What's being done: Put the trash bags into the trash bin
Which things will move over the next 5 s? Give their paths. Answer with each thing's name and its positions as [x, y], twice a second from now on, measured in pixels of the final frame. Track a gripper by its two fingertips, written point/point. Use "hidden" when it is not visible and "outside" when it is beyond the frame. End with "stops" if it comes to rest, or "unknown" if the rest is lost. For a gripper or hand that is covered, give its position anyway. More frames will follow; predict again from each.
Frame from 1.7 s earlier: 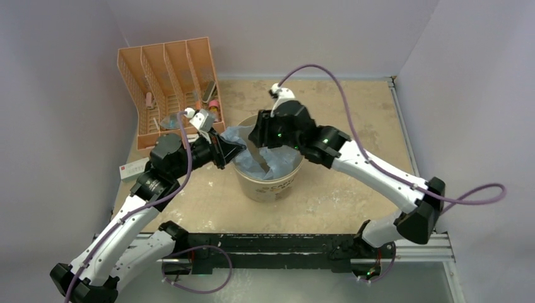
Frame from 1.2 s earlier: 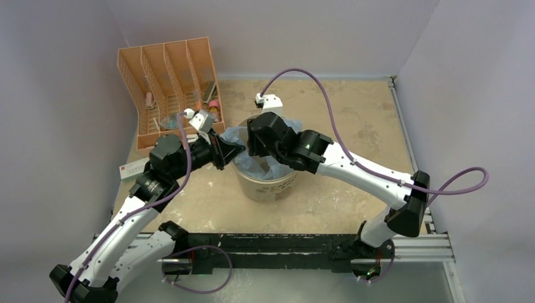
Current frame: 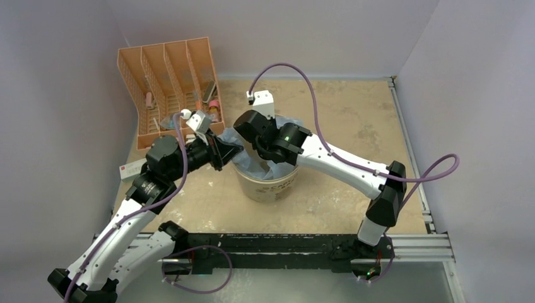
robot's left gripper: [242, 145]/[242, 146] [228, 144]/[229, 144] [226, 150]/[227, 150] [231, 147]/[232, 147] [215, 144]/[216, 144] [218, 158]/[219, 158] [225, 166]/[226, 166] [222, 163]/[223, 163] [220, 158]/[221, 158] stops
robot's right gripper: [262, 133]/[262, 133] [311, 110]/[311, 110] [313, 134]/[313, 134] [304, 131]/[304, 131] [302, 147]/[302, 147] [308, 155]/[308, 155] [310, 156]/[310, 156] [309, 155]/[319, 156] [326, 137]/[341, 140] [278, 142]/[290, 132] [239, 167]/[248, 157]

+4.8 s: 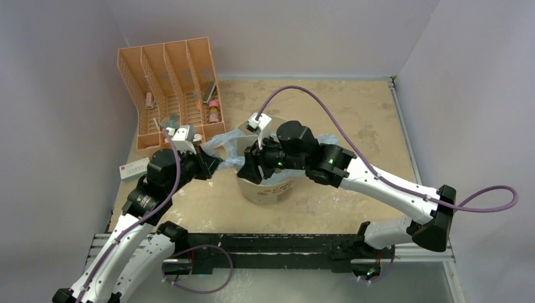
robot's left gripper: [220, 159]/[221, 159] [219, 157]/[221, 158] [207, 151]/[220, 152] [212, 140]/[214, 140] [210, 140]/[211, 140] [210, 157]/[213, 157] [220, 161]/[221, 161] [223, 160]/[224, 160] [226, 167]/[227, 168] [227, 167]/[227, 167] [221, 166]/[224, 170]
robot's right gripper: [238, 172]/[246, 161] [238, 171]/[248, 159] [248, 163]/[249, 161] [243, 172]/[244, 170] [239, 194]/[241, 190] [239, 190]/[243, 180] [228, 159]/[235, 152] [230, 155]/[236, 151] [239, 136]/[239, 135] [242, 137]/[252, 132] [250, 172]/[258, 158]

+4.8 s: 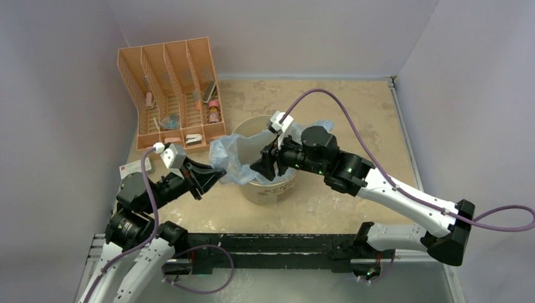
robot's left gripper: [224, 167]/[226, 169] [211, 164]/[222, 172] [199, 148]/[215, 151] [212, 154]/[219, 154] [217, 156]/[218, 156] stops
robot's right gripper: [250, 165]/[260, 152] [252, 176]/[258, 165] [250, 173]/[251, 171] [248, 178]/[248, 178] [250, 188]/[250, 188] [252, 199]/[253, 197] [276, 175]/[287, 161] [298, 153]/[313, 157] [302, 156]/[304, 157] [310, 161]/[310, 161] [301, 175]/[301, 175]

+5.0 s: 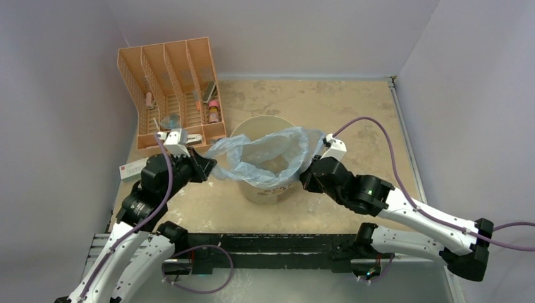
robot's left gripper: [215, 160]/[216, 160] [217, 164]/[218, 164] [215, 157]/[218, 157] [207, 158]/[220, 157] [199, 154]/[218, 155] [211, 141]/[230, 153] [216, 136]/[225, 143] [216, 133]/[228, 143] [225, 134]/[235, 146] [225, 133]/[233, 143] [228, 134]/[229, 135]
robot's right gripper: [300, 176]/[300, 176] [303, 172]/[303, 172] [304, 170]/[316, 173] [306, 136]/[328, 134] [269, 135]/[284, 115] [271, 143]/[280, 124] [274, 134]/[279, 121] [272, 141]/[281, 122] [274, 135]/[281, 119] [277, 125]/[277, 125] [275, 118]/[275, 118]

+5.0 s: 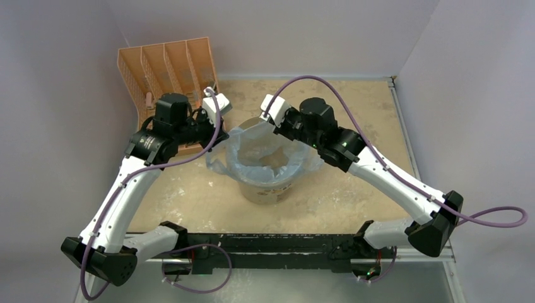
robot's left gripper: [228, 134]/[229, 135] [222, 124]/[223, 125] [211, 118]/[217, 121] [226, 131]/[232, 139] [224, 129]/[232, 137] [222, 128]/[228, 134] [223, 131]/[223, 132] [220, 128]/[221, 128] [221, 139]/[222, 139] [221, 144]/[222, 144] [222, 143]/[223, 143]
robot's right gripper: [275, 117]/[275, 117] [279, 109]/[279, 109] [275, 110]/[275, 110] [275, 108]/[275, 108] [274, 108]/[274, 108] [274, 108]/[274, 108] [273, 107]/[273, 107] [269, 104]/[269, 104] [266, 106]/[267, 104] [280, 86]/[302, 72] [305, 111]/[321, 108]

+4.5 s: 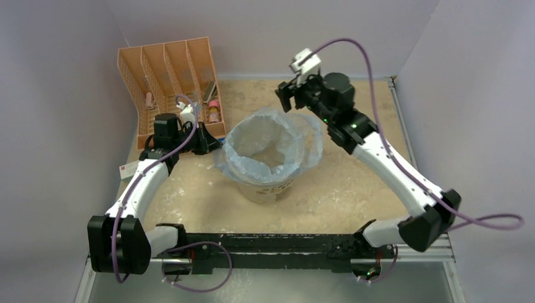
robot's left gripper: [221, 144]/[222, 144] [222, 144]/[223, 144] [222, 143]/[223, 143] [223, 143]/[223, 143] [223, 145]/[224, 145] [225, 153]/[225, 153] [209, 151]/[219, 149] [218, 179]/[226, 173] [229, 184]/[231, 181] [224, 177]/[225, 177] [221, 177]/[222, 176]
robot's right gripper: [277, 89]/[297, 75] [307, 107]/[324, 104] [301, 113]/[315, 109] [300, 116]/[310, 110] [301, 119]/[302, 118] [302, 133]/[303, 133] [322, 114]/[339, 118] [308, 149]/[320, 154] [303, 160]/[310, 164] [307, 162]/[309, 164] [303, 165]/[311, 171]

